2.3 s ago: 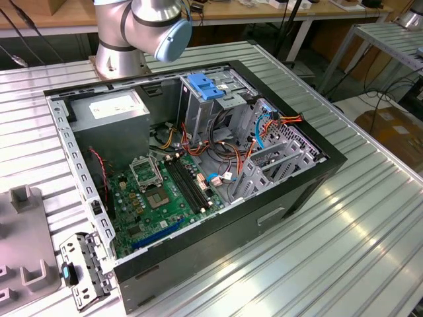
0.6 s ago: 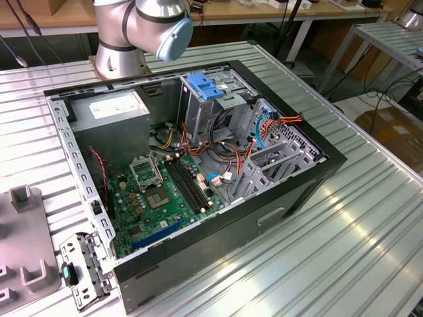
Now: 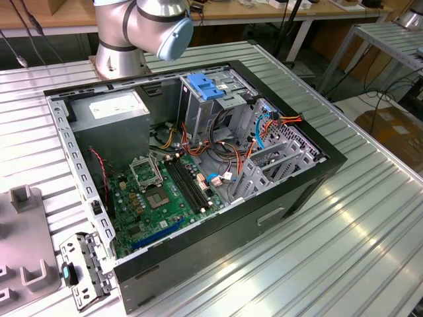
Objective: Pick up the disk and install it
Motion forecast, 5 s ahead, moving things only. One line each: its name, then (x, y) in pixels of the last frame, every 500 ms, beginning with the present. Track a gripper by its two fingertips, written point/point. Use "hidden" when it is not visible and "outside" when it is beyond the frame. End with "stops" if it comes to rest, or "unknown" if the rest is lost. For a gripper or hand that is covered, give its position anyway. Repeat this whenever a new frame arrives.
hard disk in blue caddy: hidden hidden hidden (0, 79) (0, 78) (0, 77) (0, 75) (0, 73) (6, 72) (20, 70) (32, 69)

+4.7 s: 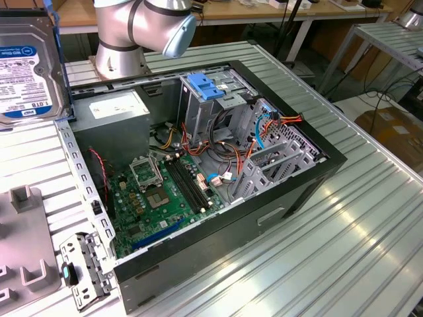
hard disk in blue caddy: (25, 70) (36, 69) (52, 67) (63, 66) (74, 65) (85, 64) (95, 63) (104, 63) (110, 66) (116, 69) (124, 71)
gripper: outside outside (15, 45)/(18, 58) (28, 44)/(32, 57) (42, 42)/(47, 55) (57, 41)/(61, 54) (70, 40)/(75, 52) (79, 41)/(84, 53) (88, 43)/(93, 55) (93, 47)/(98, 59) (100, 50)/(106, 62)

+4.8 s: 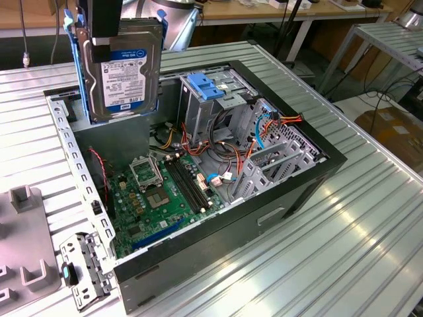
hard disk in blue caddy: (120, 71) (132, 71) (143, 72) (155, 73) (167, 74) (170, 74) (172, 73) (174, 73) (177, 74) (179, 76) (181, 79)
gripper: (97, 49)/(103, 62) (111, 50)/(118, 62) (128, 53)/(135, 65) (138, 54)/(145, 66) (146, 54)/(153, 65) (155, 54)/(162, 65) (155, 53)/(163, 65) (156, 53)/(163, 65) (156, 53)/(164, 65) (157, 54)/(165, 66) (160, 58)/(168, 70)

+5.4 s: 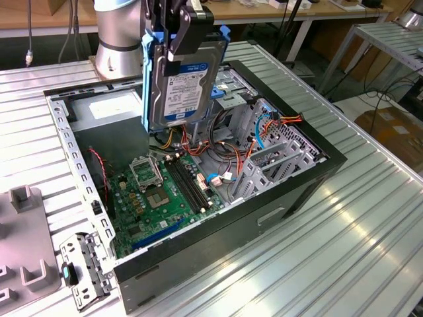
hard disk in blue caddy: (183, 81) (186, 84) (189, 88) (192, 91) (197, 97) (201, 101) (205, 105) (209, 110) (216, 113) (229, 113) (245, 109)
gripper: (163, 62)/(172, 74) (166, 66)/(175, 78) (169, 69)/(178, 81) (172, 72)/(181, 85) (176, 77)/(185, 90) (181, 82)/(190, 96) (185, 87)/(195, 101) (189, 92)/(199, 107) (195, 97)/(206, 112) (211, 95)/(221, 109) (230, 91)/(241, 105)

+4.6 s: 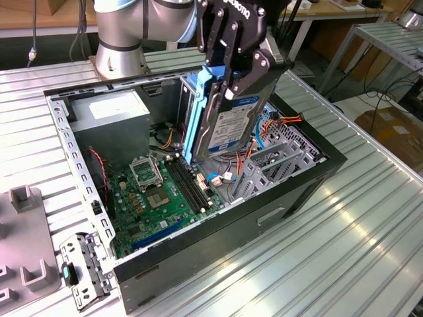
hard disk in blue caddy: (233, 112) (249, 108) (260, 106) (267, 104) (269, 106) (275, 112) (284, 112) (291, 113) (293, 114) stops
gripper: (216, 94)/(227, 108) (235, 90)/(246, 103) (247, 88)/(259, 100) (251, 87)/(263, 99) (253, 88)/(265, 101) (259, 94)/(270, 107) (268, 97)/(280, 110) (281, 94)/(293, 106) (287, 94)/(298, 106) (287, 96)/(299, 108) (287, 99)/(299, 110)

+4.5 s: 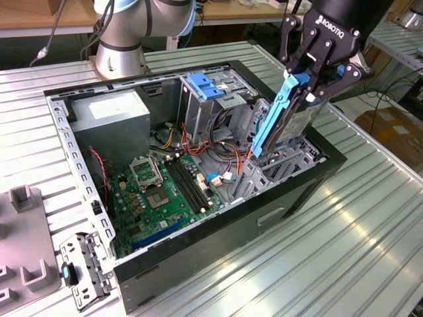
hard disk in blue caddy: (295, 114) (295, 116) (294, 119) (293, 121) (294, 123) (294, 124) (294, 125) (293, 126) (291, 129) (290, 131) (289, 133)
gripper: (287, 96)/(299, 108) (287, 99)/(299, 110) (286, 101)/(298, 113) (285, 103)/(297, 115) (286, 105)/(298, 117) (286, 106)/(298, 118) (286, 106)/(297, 118) (285, 108)/(296, 120) (284, 109)/(295, 121) (282, 112)/(294, 124) (281, 115)/(292, 126)

